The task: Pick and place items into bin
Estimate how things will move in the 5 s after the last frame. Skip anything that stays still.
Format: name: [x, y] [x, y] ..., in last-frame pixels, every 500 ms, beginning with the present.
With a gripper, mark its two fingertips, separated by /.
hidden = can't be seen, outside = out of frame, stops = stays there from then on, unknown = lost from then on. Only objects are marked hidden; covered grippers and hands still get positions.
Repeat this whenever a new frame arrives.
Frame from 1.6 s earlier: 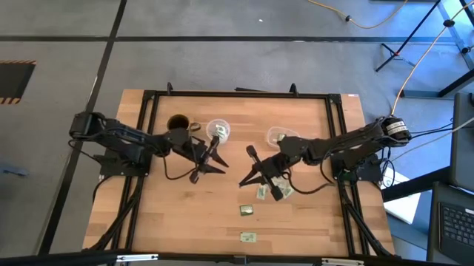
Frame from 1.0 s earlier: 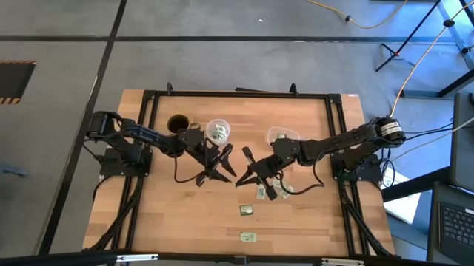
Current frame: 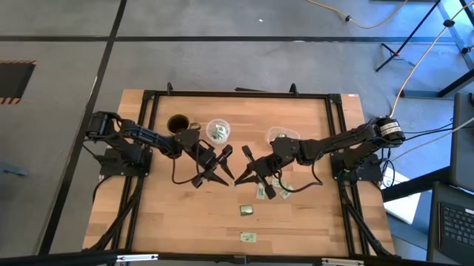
light green sachet: [234, 183] [233, 182] [232, 178] [228, 161] [224, 143] [221, 134] stops
robot's left gripper: [234, 179]/[229, 185] [232, 182]/[232, 182] [232, 180]/[232, 180] [232, 173]/[232, 173] [223, 134]/[223, 135] [217, 130]/[217, 130] [218, 131]/[218, 131] stops
robot's right gripper: [235, 185]/[235, 185] [235, 184]/[235, 184] [237, 187]/[234, 182] [248, 185]/[245, 177] [265, 185]/[266, 178] [274, 179]/[277, 173] [280, 180]/[283, 174] [282, 184]/[284, 179] [285, 185]/[287, 180] [280, 187]/[282, 182] [281, 185]/[282, 183]

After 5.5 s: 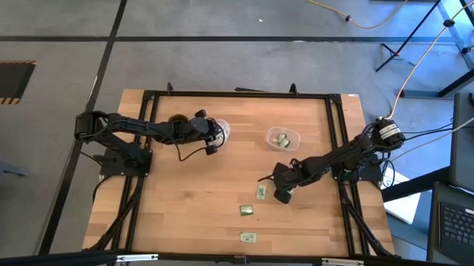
light green sachet: hidden [266, 185] [249, 179] [243, 180] [237, 180] [236, 181] [234, 172] [224, 137] [221, 133] stops
robot's left gripper: [221, 129]/[221, 131] [226, 128]/[226, 133] [234, 153]/[232, 159] [236, 170]/[233, 174] [235, 175]/[233, 179] [234, 177]/[234, 177] [234, 175]/[234, 175] [219, 132]/[219, 132] stops
robot's right gripper: [280, 183]/[280, 183] [272, 183]/[272, 183] [254, 177]/[254, 177] [244, 182]/[244, 182] [243, 178]/[243, 178] [242, 178]/[242, 178] [243, 179]/[243, 174] [260, 170]/[262, 164] [271, 179]/[274, 173] [277, 185]/[281, 179] [288, 193]/[292, 189]

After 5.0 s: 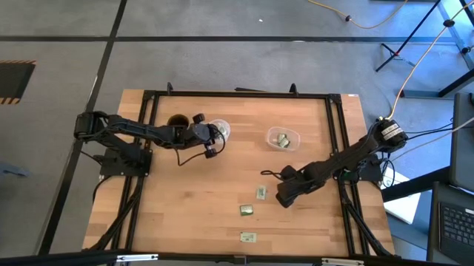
robot's left gripper: [218, 131]/[220, 134] [219, 130]/[220, 134] [220, 129]/[221, 133] [220, 129]/[221, 133] [220, 129]/[221, 133] [226, 129]/[227, 133] [228, 134]/[229, 138] [229, 136]/[229, 141] [229, 136]/[229, 140] [232, 139]/[232, 144] [235, 168]/[232, 173]
robot's right gripper: [288, 193]/[292, 189] [291, 190]/[293, 189] [289, 191]/[290, 189] [291, 191]/[293, 188] [292, 189]/[292, 189] [288, 185]/[288, 185] [283, 187]/[284, 186] [282, 189]/[285, 185] [286, 188]/[287, 186] [280, 186]/[281, 186] [247, 186]/[247, 185]

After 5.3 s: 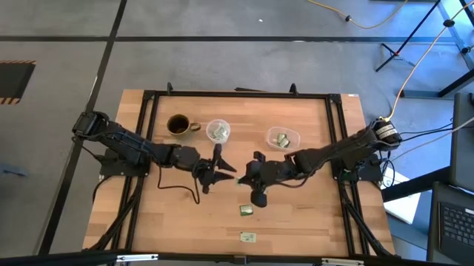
light green sachet: [239, 182] [236, 180] [236, 180] [236, 180] [225, 143] [222, 135] stops
robot's left gripper: [236, 171]/[234, 177] [236, 172]/[235, 176] [235, 174]/[235, 174] [235, 174]/[235, 174] [222, 141]/[222, 141] [218, 133]/[218, 133] [218, 134]/[218, 134] [217, 133]/[217, 134] [216, 129]/[217, 132] [227, 158]/[225, 162] [231, 171]/[228, 174]
robot's right gripper: [240, 183]/[240, 183] [237, 181]/[237, 180] [237, 180]/[237, 180] [242, 180]/[242, 174] [258, 183]/[259, 177] [263, 191]/[264, 185] [261, 194]/[261, 190] [262, 192]/[262, 192] [258, 192]/[258, 192] [248, 182]/[248, 182] [232, 184]/[232, 184]

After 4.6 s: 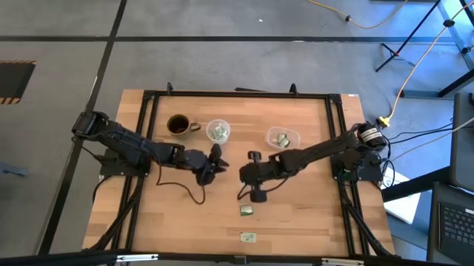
light green sachet: hidden hidden hidden [233, 182] [232, 172] [225, 145] [223, 139] [220, 133] stops
robot's left gripper: [229, 165]/[226, 168] [231, 171]/[228, 175] [232, 178]/[229, 181] [230, 179]/[230, 179] [230, 173]/[230, 173] [221, 142]/[221, 142] [216, 133]/[216, 133] [216, 133]/[217, 135] [217, 133]/[217, 135] [220, 135]/[220, 138] [220, 136]/[220, 138]
robot's right gripper: [244, 180]/[244, 180] [232, 184]/[232, 184] [231, 181]/[231, 181] [231, 181]/[231, 181] [235, 179]/[234, 172] [242, 188]/[241, 181] [243, 197]/[241, 189] [247, 205]/[246, 198] [248, 211]/[246, 205] [249, 210]/[248, 207] [252, 208]/[251, 206]

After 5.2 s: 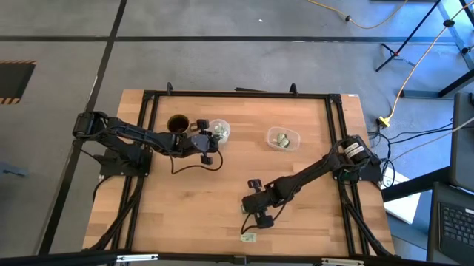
dark green foil packet: [247, 209] [249, 198] [261, 169] hidden hidden hidden hidden hidden [287, 141] stops
robot's right gripper: [252, 207]/[252, 207] [249, 201]/[249, 201] [268, 166]/[268, 166] [283, 145]/[283, 145] [289, 140]/[289, 140] [288, 141]/[290, 138] [270, 153]/[271, 148] [255, 206]/[253, 201] [250, 234]/[248, 228] [252, 239]/[250, 234] [254, 234]/[254, 234]

